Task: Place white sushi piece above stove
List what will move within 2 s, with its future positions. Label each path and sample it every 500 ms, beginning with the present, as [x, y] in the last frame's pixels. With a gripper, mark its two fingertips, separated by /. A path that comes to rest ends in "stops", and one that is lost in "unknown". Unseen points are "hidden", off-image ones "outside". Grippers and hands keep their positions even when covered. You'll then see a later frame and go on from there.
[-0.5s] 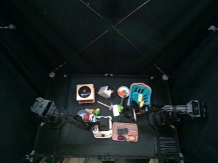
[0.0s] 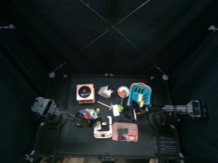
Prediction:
left gripper: [96, 112]/[91, 113] [97, 107]/[93, 108] [98, 104]/[93, 106] stops

